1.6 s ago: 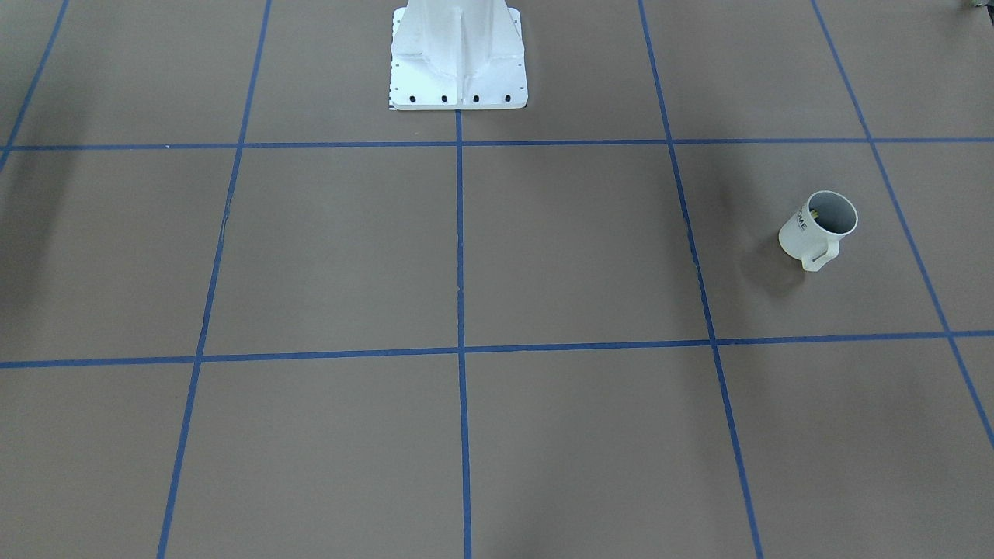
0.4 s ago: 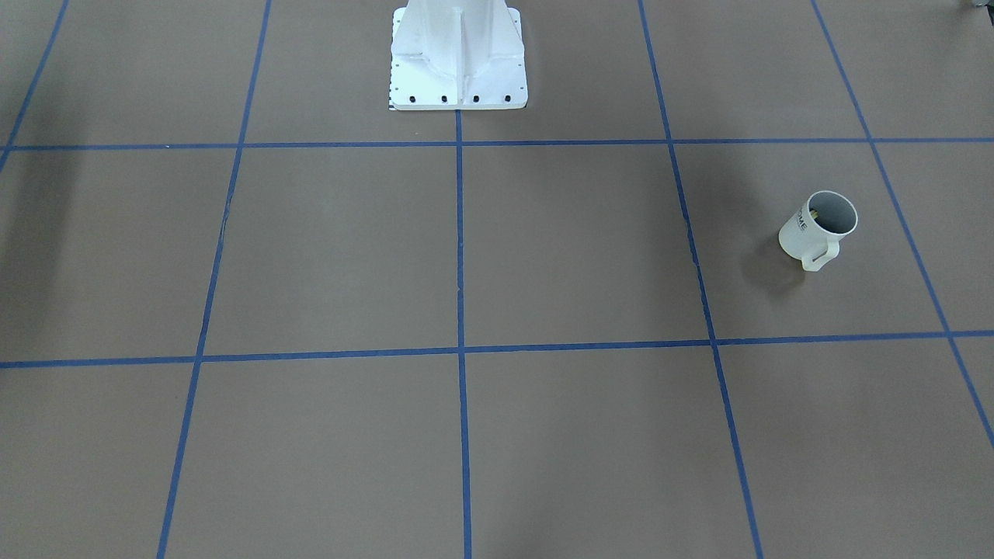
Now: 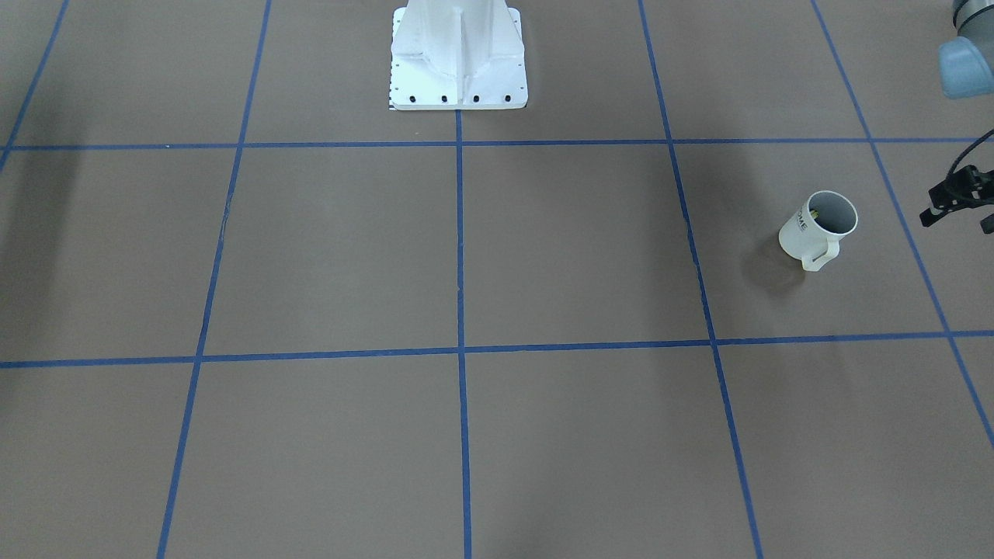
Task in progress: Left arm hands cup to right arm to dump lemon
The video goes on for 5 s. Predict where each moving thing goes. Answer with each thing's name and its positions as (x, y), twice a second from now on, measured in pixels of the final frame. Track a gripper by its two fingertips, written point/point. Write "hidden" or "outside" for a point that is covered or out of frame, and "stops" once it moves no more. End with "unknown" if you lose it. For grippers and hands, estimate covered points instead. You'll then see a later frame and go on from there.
white HOME mug: (817, 230) (817, 230) (817, 230) (818, 233) (822, 241) (825, 249) (781, 256) (696, 261) (616, 268) (549, 281) (495, 277)
yellow-green lemon: (812, 219) (812, 219) (812, 219) (812, 219) hidden hidden hidden hidden hidden hidden (491, 274)
robot's left gripper: (981, 230)/(925, 223) (909, 212)/(860, 206) (878, 210)/(831, 205) (861, 216)/(820, 212) (834, 223)/(830, 223) (850, 234)/(848, 234) (834, 249)/(832, 250) (729, 252)/(727, 254) (641, 238)/(640, 240) (572, 254)/(571, 256) (501, 252)/(499, 254)
robot's right gripper: outside outside outside outside outside outside outside (103, 302)/(22, 339) (291, 262)/(224, 309) (403, 214)/(347, 254) (432, 203)/(377, 241)

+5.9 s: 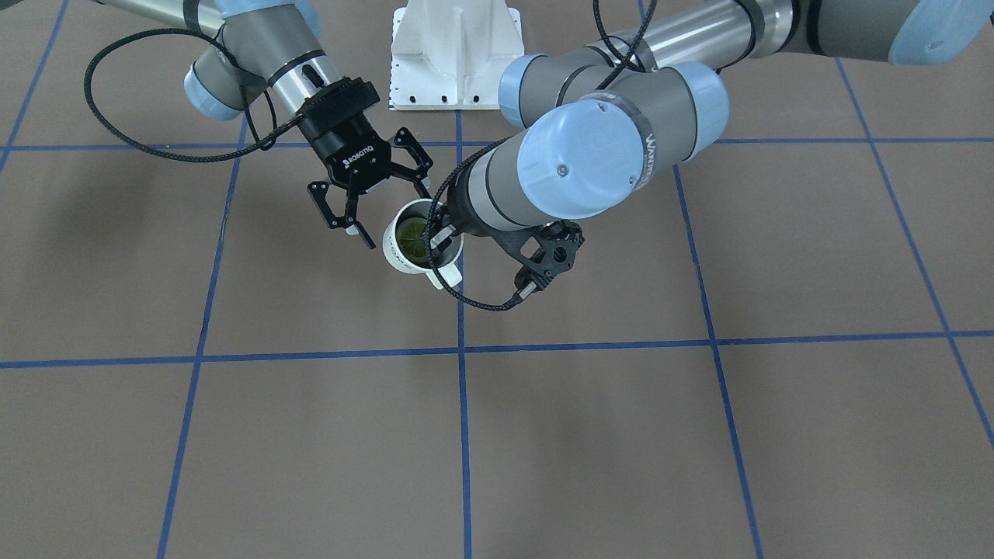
white HOME mug: (421, 241) (412, 229) (407, 221) (402, 219) (395, 223) (388, 228) hidden hidden hidden hidden hidden
yellow-green lemon: (413, 239) (404, 228) (399, 221) (395, 220) (390, 226) (385, 232) hidden hidden hidden hidden hidden
robot's left gripper: (442, 217)/(440, 219) (433, 207)/(431, 209) (425, 196)/(423, 198) (424, 194)/(422, 196) (433, 192)/(413, 207) (470, 196)/(418, 237) (529, 239)/(478, 286) (602, 294)/(557, 341) (638, 278)/(592, 314) (750, 273)/(699, 287) (790, 273)/(738, 283)
robot's right gripper: (432, 210)/(376, 247) (435, 211)/(380, 248) (436, 214)/(381, 251) (435, 217)/(381, 253) (434, 221)/(383, 253) (428, 223)/(377, 255) (356, 264)/(299, 291) (135, 344)/(51, 357) outside outside outside

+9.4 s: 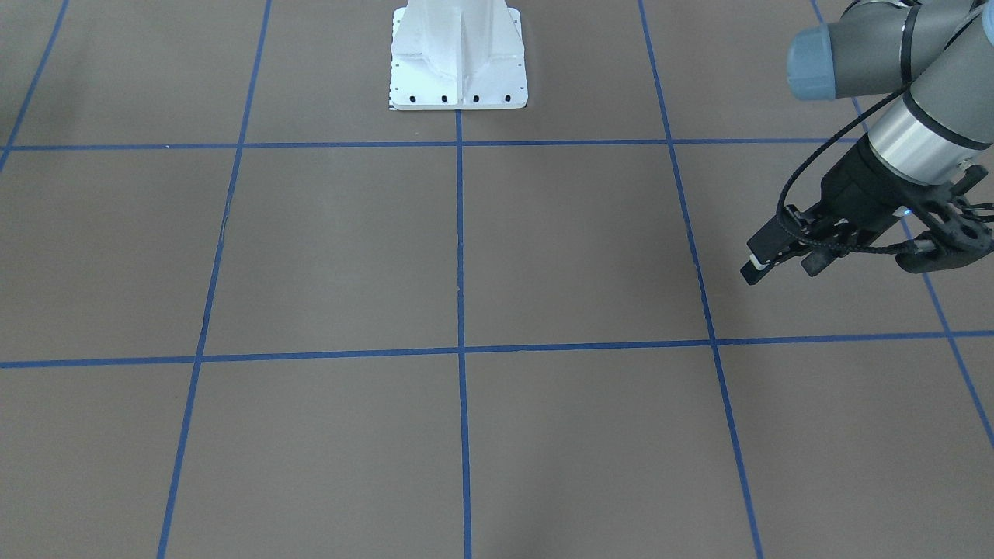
robot's left gripper: (804, 272)/(748, 279) (804, 270)/(745, 276) (803, 270)/(743, 277) (799, 268)/(737, 275) (796, 266)/(733, 273) (792, 266)/(730, 273) (780, 267)/(719, 274) (772, 270)/(711, 278) (773, 277)/(713, 287) stops

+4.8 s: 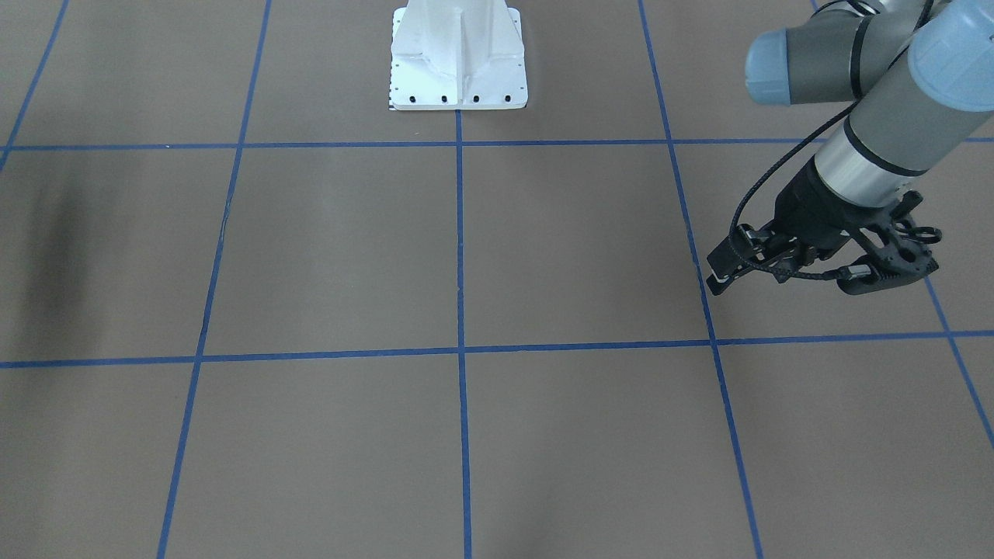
white HOME mug: hidden hidden (193, 343) (268, 300) (326, 265) (342, 253) (355, 244) stops
robot's left gripper: (773, 279)/(714, 289) (767, 275)/(708, 285) (723, 267)/(665, 275) (627, 260)/(563, 270) (567, 248)/(499, 257) (497, 255)/(429, 262) (458, 234)/(389, 236) (434, 222)/(373, 222) (424, 231)/(376, 232) (414, 241)/(378, 242) (414, 241)/(378, 241)
robot's right gripper: outside outside (190, 366)/(101, 378) (303, 313)/(227, 322) (364, 273)/(296, 276) (379, 262)/(313, 265) stops

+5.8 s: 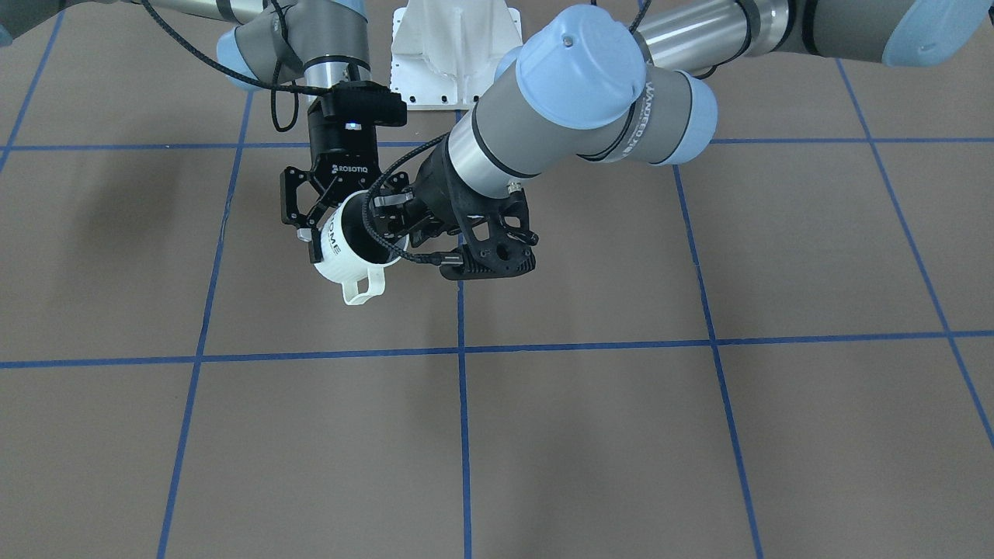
white HOME mug: (359, 242) (361, 246) (377, 259) (435, 299) (492, 339) (587, 386) (741, 445) (840, 411) (836, 359) (831, 306) (828, 264)
robot's left gripper: (411, 241)/(385, 241) (403, 241)/(395, 241) (407, 241)/(404, 241) (433, 251)/(430, 251) (500, 290)/(497, 290) (632, 376)/(629, 377) (790, 425)/(787, 426) (893, 396)/(890, 396) (916, 318)/(914, 318) (906, 273)/(904, 273) (858, 250)/(856, 250)
robot's right gripper: (386, 261)/(319, 264) (387, 260)/(320, 264) (392, 256)/(318, 260) (391, 256)/(317, 260) (391, 256)/(317, 263) (331, 304)/(247, 325) (248, 322)/(165, 353) (138, 304)/(63, 328) (29, 280)/outside outside outside

